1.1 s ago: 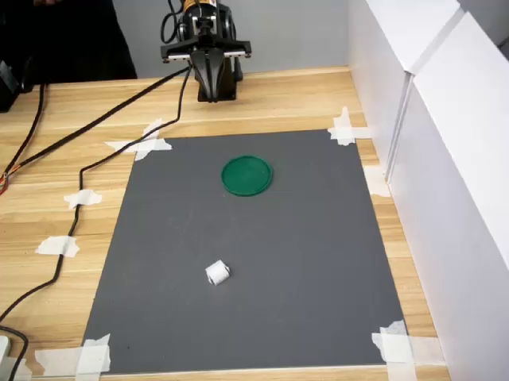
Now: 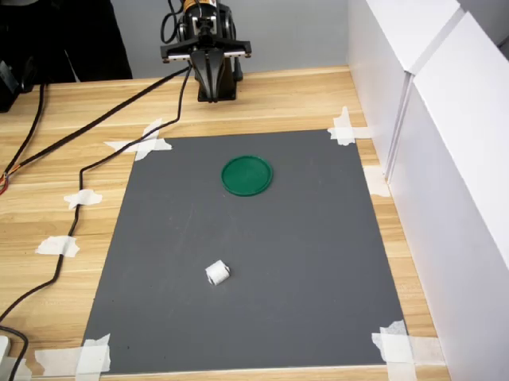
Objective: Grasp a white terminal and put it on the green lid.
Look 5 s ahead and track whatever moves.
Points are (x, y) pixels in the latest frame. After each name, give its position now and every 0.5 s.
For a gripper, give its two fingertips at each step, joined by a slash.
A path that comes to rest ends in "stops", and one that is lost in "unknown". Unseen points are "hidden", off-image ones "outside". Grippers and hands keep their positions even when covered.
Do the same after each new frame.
gripper: (214, 103)/(214, 103) (209, 73)/(209, 73) (202, 87)/(185, 90) (199, 151)/(141, 157) (209, 245)/(155, 257) (217, 263)/(168, 275) (216, 267)/(166, 280) (210, 259)/(158, 272) (239, 251)/(187, 265) (239, 258)/(189, 271) (236, 264)/(190, 277)

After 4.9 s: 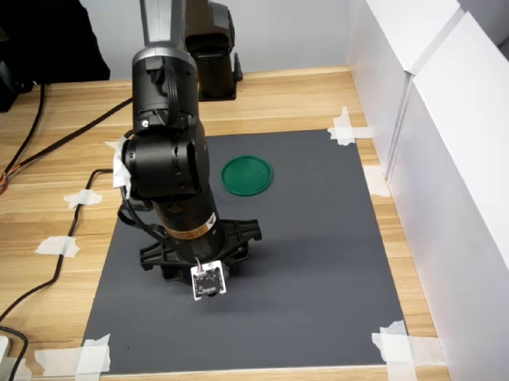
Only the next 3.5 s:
white terminal: (218, 272) hidden hidden (247, 151) (243, 162) (243, 167) (243, 173) (243, 174)
gripper: (237, 264)/(188, 277) (227, 268)/(203, 275) (226, 215)/(200, 222) (257, 145)/(239, 153) (252, 159)/(233, 166) (262, 161)/(229, 173) (230, 130)/(197, 136) (168, 69)/(167, 69)

